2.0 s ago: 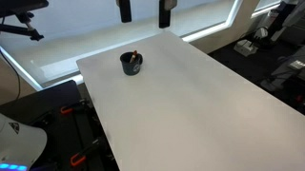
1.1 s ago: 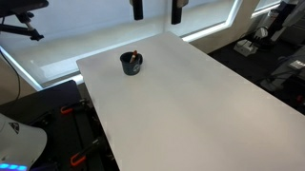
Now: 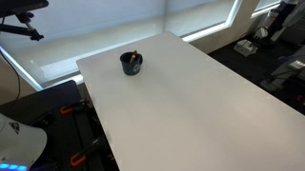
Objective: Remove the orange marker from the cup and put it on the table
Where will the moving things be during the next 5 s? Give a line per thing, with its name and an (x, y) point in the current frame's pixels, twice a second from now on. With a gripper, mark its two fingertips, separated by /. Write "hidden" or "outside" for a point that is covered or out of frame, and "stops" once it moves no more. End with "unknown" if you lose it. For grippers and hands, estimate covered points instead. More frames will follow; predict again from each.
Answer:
gripper: outside outside (194, 16)/(158, 15) (181, 25)/(142, 20) (181, 25)/(142, 21) (180, 29)/(142, 24) (177, 38)/(142, 32) (176, 40)/(144, 35) (162, 35)/(140, 33) (157, 33)/(139, 31) (157, 33)/(140, 32)

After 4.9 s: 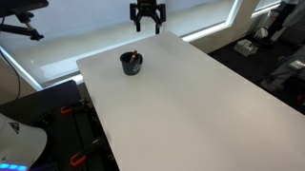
gripper: (157, 34)/(139, 32) (158, 33)/(141, 31) (159, 33)/(141, 31) (159, 33)/(142, 31) (173, 30)/(151, 28) (178, 43)/(152, 37) (178, 48)/(152, 41) (172, 41)/(146, 37) (151, 29)/(130, 29) (148, 27)/(128, 29) (155, 24)/(137, 27)

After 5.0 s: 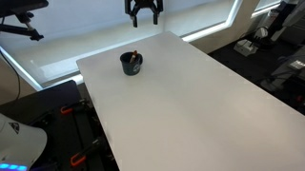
gripper: (155, 24)/(137, 27) (186, 30)/(160, 32) (189, 49)/(157, 45) (186, 52)/(155, 47) (170, 59)/(148, 52) (154, 56)/(140, 49) (154, 57)/(140, 50) (142, 58)/(132, 49) (142, 58)/(133, 50) (139, 61)/(131, 53) (139, 61)/(130, 53)

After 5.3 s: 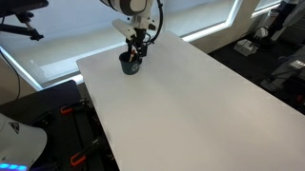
orange marker: (131, 59) (131, 59) (131, 59) (130, 59) (130, 59) (130, 59) (130, 59) (137, 49) (153, 45) (161, 71) (154, 84)
gripper: (139, 61)/(131, 53) (139, 61)/(131, 53) (138, 58)/(129, 50) (137, 59)/(130, 53) (136, 59)/(131, 55) (135, 58)/(132, 56) (135, 57)/(133, 56) (141, 45)/(138, 43) (163, 37)/(160, 35) (166, 74)/(165, 71) (159, 85)/(159, 80)

